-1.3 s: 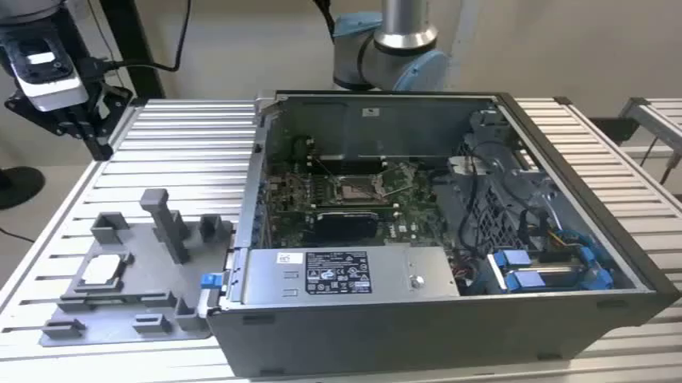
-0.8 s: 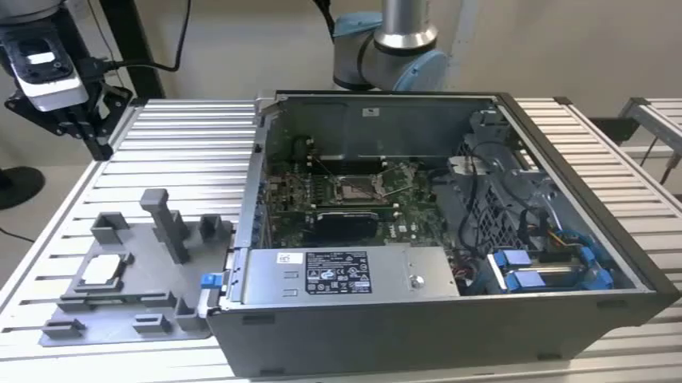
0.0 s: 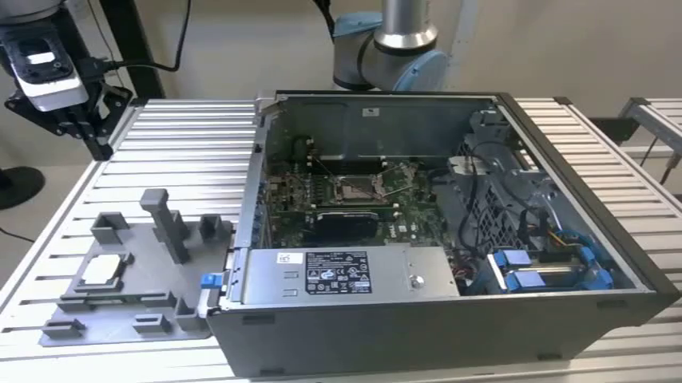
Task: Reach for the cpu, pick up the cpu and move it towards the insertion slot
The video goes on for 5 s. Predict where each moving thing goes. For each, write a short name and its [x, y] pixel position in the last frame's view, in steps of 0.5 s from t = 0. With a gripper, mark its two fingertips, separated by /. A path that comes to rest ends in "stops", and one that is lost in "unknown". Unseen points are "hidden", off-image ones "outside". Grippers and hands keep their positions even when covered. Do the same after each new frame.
gripper: [103, 155]/[103, 155] [98, 156]/[98, 156] [88, 157]/[88, 157] [80, 161]/[80, 161] [75, 165]/[75, 165] [71, 170]/[71, 170] [66, 177]/[66, 177] [64, 180]/[64, 180] [65, 180]/[65, 180] [65, 180]/[65, 180] [98, 172]/[20, 173]

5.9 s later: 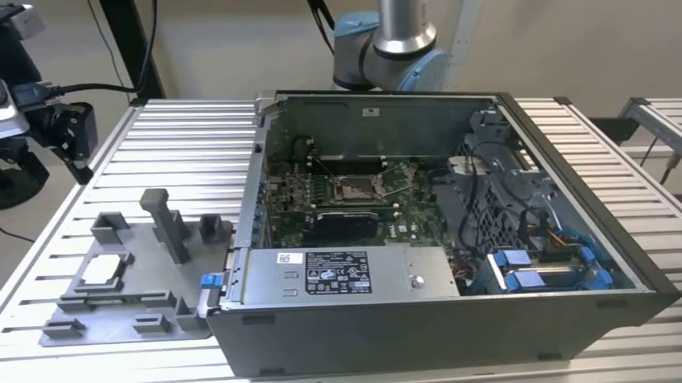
gripper: [98, 172]/[21, 173] [98, 172]/[21, 173] [99, 173]/[21, 174] [99, 176]/[22, 177] [100, 180]/[24, 181] [102, 183]/[27, 184] [103, 187]/[30, 188] [105, 190]/[32, 191] [105, 191]/[33, 192] [106, 194]/[34, 195] [107, 196]/[36, 197]

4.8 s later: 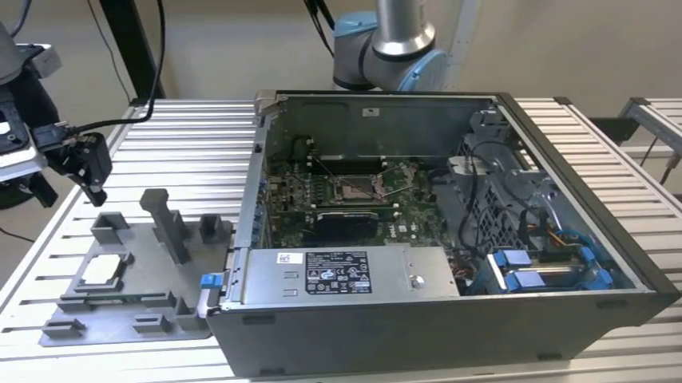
gripper: [107, 195]/[35, 196] [108, 198]/[37, 198] [109, 200]/[39, 201] [109, 204]/[40, 204] [109, 207]/[40, 207] [110, 211]/[42, 211] [112, 216]/[44, 216] [113, 221]/[46, 221] [114, 224]/[47, 225] [115, 228]/[48, 229] [116, 231]/[49, 232]

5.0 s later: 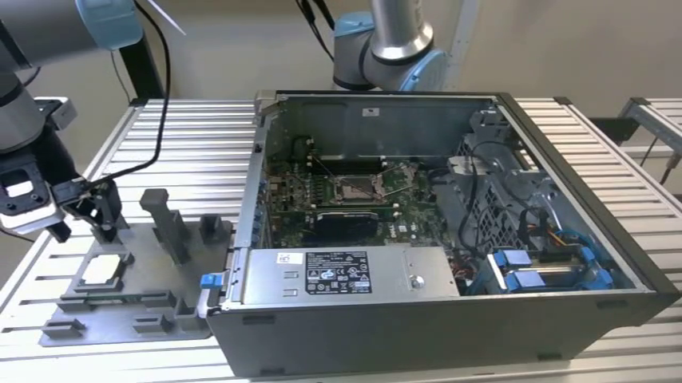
gripper: [116, 231]/[49, 232] [116, 235]/[50, 235] [116, 240]/[50, 241] [117, 246]/[51, 246] [119, 250]/[54, 251] [121, 253]/[56, 254] [123, 256]/[59, 258] [124, 259]/[61, 261] stops

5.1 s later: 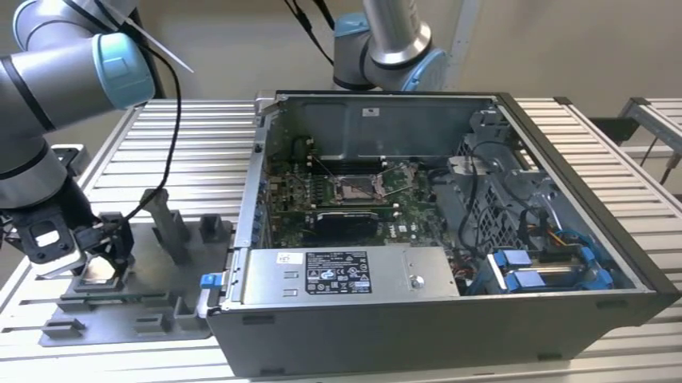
gripper: [126, 263]/[64, 265] [126, 263]/[64, 265] [126, 263]/[64, 265] [99, 269]/[99, 269] [99, 269]/[99, 269] [99, 269]/[99, 269] [99, 269]/[99, 269] [98, 267]/[98, 267] [97, 265]/[97, 265] stops

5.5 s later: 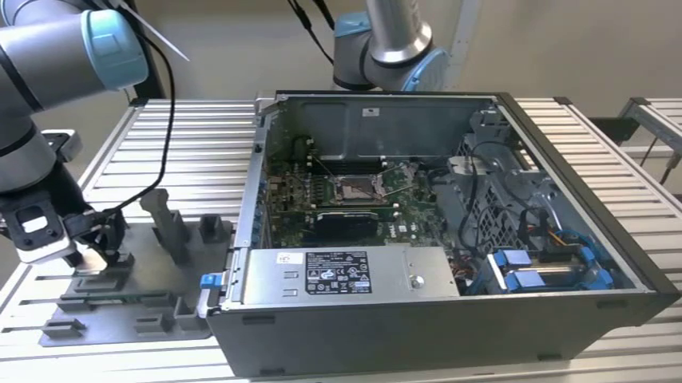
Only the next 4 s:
square silver CPU: [93, 259] [92, 256] [89, 255] [88, 253] [86, 251] [85, 250] [83, 248] stops
gripper: [93, 260]/[93, 260] [92, 259]/[92, 259] [91, 257]/[91, 257] [89, 255]/[89, 255] [88, 254]/[88, 254] [87, 252]/[87, 252] [86, 251]/[86, 251] stops

